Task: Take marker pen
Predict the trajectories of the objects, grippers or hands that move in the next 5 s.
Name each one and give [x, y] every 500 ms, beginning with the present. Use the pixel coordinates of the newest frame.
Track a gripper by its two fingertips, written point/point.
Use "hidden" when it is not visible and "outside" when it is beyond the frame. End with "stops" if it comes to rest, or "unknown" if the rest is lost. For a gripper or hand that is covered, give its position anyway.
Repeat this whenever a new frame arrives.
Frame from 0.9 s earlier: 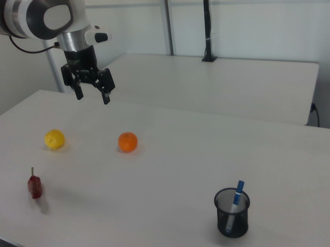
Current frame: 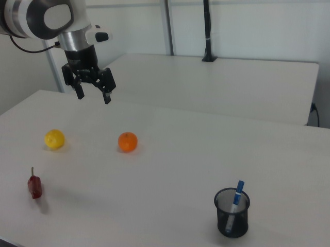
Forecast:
blue and white marker pen: [235, 207] [235, 207] [235, 207] [235, 207] [235, 207] [235, 207] [235, 207] [235, 207] [235, 208] [236, 200] [238, 182]
gripper: [107, 103]/[82, 99] [114, 105]/[89, 100] [142, 100]/[118, 95] [174, 105]/[151, 99] [206, 125]/[185, 118] [225, 145]/[211, 139] [240, 167]/[226, 160] [249, 184]/[235, 177] [249, 191]/[236, 185] [245, 190]/[240, 188] [247, 166]/[243, 164]

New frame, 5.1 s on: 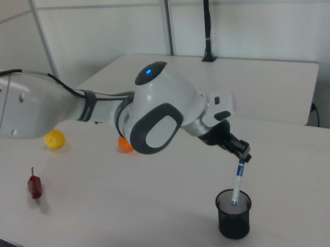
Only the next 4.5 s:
blue and white marker pen: [239, 180] [192, 161] [151, 148] [137, 157] [122, 167] [120, 170] [122, 172] stops
gripper: [247, 159]/[243, 157] [214, 121]/[210, 120] [156, 129]/[152, 128] [132, 145]/[128, 144] [128, 154]/[124, 153] [131, 158]/[124, 156] [138, 154]/[117, 149] [124, 126]/[101, 122] [99, 102]/[76, 95] [99, 95]/[76, 89]

